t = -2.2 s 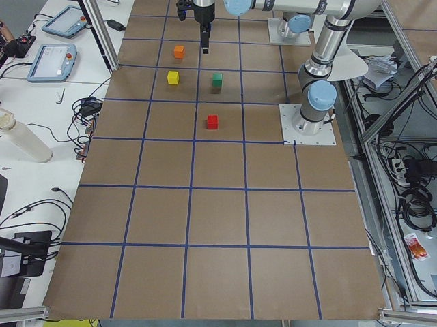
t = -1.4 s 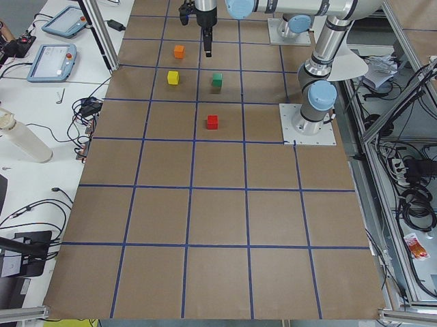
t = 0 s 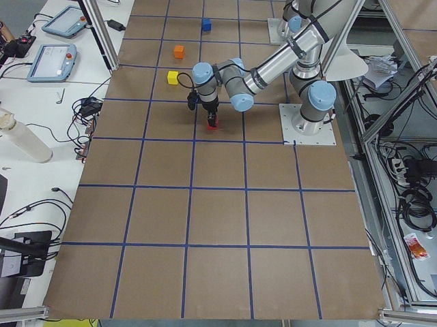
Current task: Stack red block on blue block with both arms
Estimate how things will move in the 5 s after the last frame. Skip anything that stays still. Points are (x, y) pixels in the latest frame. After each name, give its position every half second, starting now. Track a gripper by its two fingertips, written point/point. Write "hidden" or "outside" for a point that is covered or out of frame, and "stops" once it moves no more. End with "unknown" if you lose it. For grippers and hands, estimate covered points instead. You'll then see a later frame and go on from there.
red block: (212, 122) (212, 122) (208, 100) (204, 75) (200, 67) (197, 67) stops
robot's left gripper: (214, 126)/(215, 111) (213, 127)/(214, 117) (203, 108)/(205, 101) (204, 77)/(206, 70) (199, 67)/(201, 61) (199, 70)/(200, 63) (191, 68)/(194, 57) (190, 66)/(192, 52) (200, 58)/(203, 44) (203, 53)/(204, 39) (206, 51)/(206, 37)
robot's right gripper: outside outside outside outside outside outside outside (211, 0)/outside (202, 18)/(205, 9) (196, 39)/(199, 30) (194, 54)/(198, 44)

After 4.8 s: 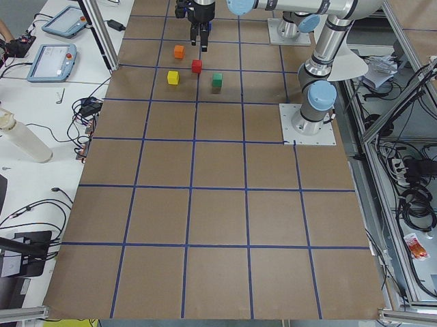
red block: (197, 66) (197, 66) (197, 66) (197, 66) (197, 66) (194, 60) (191, 45) (192, 20) (197, 9) hidden hidden
robot's right gripper: (195, 50)/(198, 41) (193, 60)/(197, 51) (195, 67)/(198, 58) (197, 70)/(200, 62) (198, 71)/(200, 64) (196, 67)/(198, 62) (191, 47)/(194, 42) (193, 25)/(195, 20) (198, 11)/(198, 6) (202, 13)/(200, 8) (204, 19)/(203, 14)

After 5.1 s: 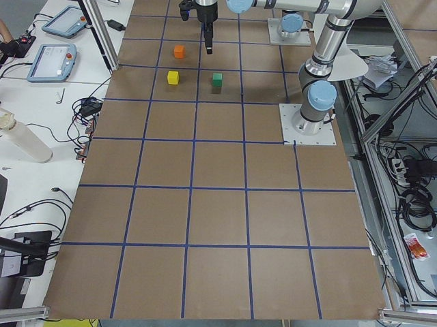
robot's right gripper: (205, 20)/(204, 15) (207, 21)/(206, 16) (209, 22)/(208, 18) (210, 21)/(208, 16) (210, 21)/(209, 16) (210, 22)/(209, 17) (210, 22)/(209, 17) (210, 22)/(208, 17) (209, 20)/(207, 12) (210, 2)/outside outside

